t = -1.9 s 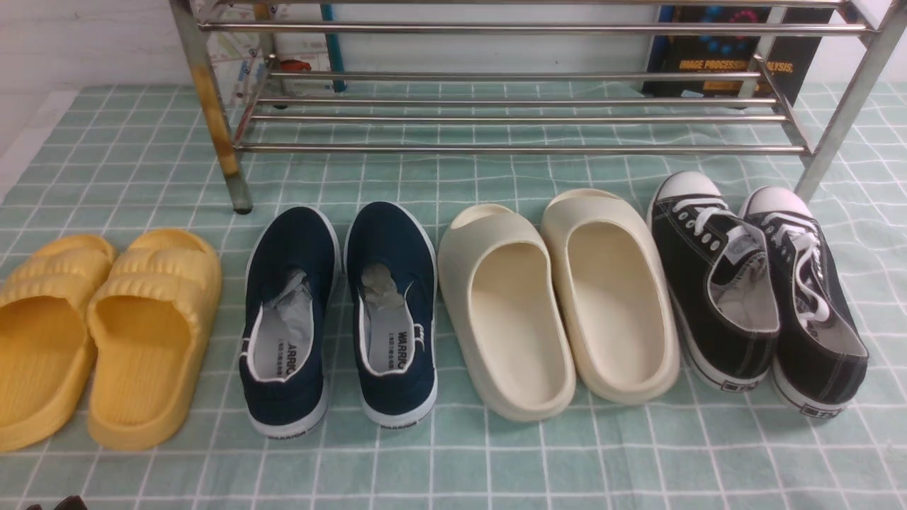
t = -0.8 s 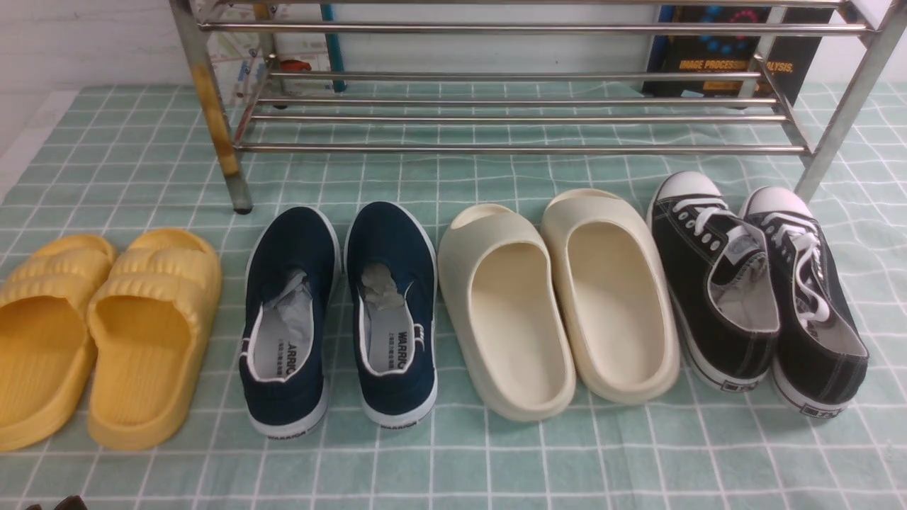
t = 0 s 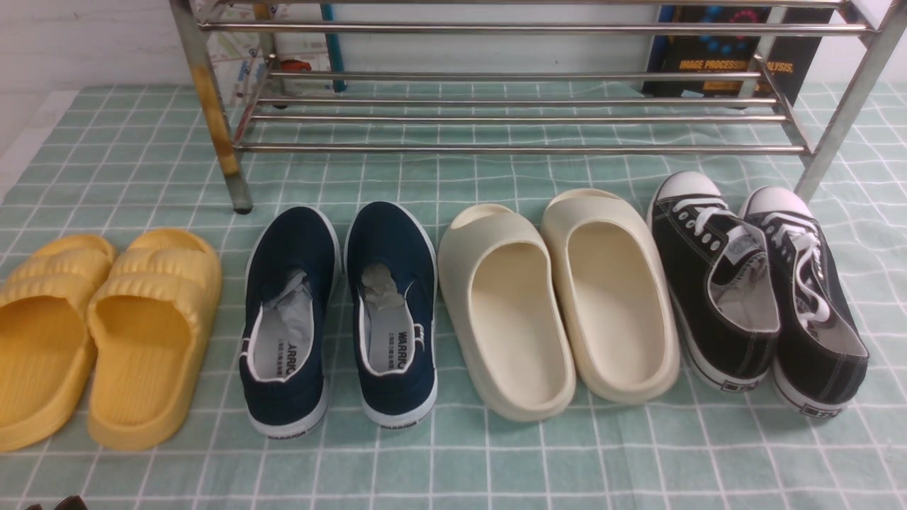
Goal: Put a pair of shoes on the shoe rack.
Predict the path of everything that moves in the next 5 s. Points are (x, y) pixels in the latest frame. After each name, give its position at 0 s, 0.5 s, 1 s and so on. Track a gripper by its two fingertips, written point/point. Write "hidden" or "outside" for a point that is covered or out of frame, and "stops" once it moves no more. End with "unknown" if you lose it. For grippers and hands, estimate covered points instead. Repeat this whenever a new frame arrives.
black lace-up sneaker: (713, 281) (713, 281) (713, 281) (715, 281) (719, 208) (709, 157) (689, 132) (672, 111) stops
robot's right gripper: outside outside (763, 295)/(788, 287) (700, 330)/(728, 317) (730, 262)/(732, 261) (678, 158)/(679, 157) (659, 143)/(661, 143) (648, 125)/(660, 120) (664, 90)/(715, 70) (816, 304)/(884, 292) (782, 333)/(810, 331)

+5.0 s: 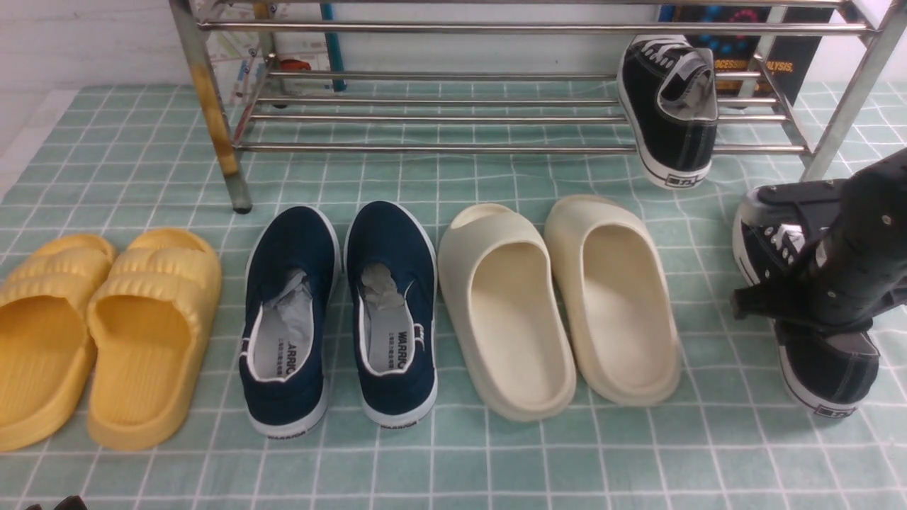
black lace-up sneaker: (806, 302) (832, 222) (771, 139) (766, 129) (762, 120) (757, 111) stops
robot's right gripper: (782, 333)/(810, 331) (819, 246)/(829, 244) (748, 162)/(756, 161) (738, 129)/(746, 127) (716, 117)/(761, 106) (727, 110)/(750, 103) (901, 182)/(901, 182) outside outside outside outside

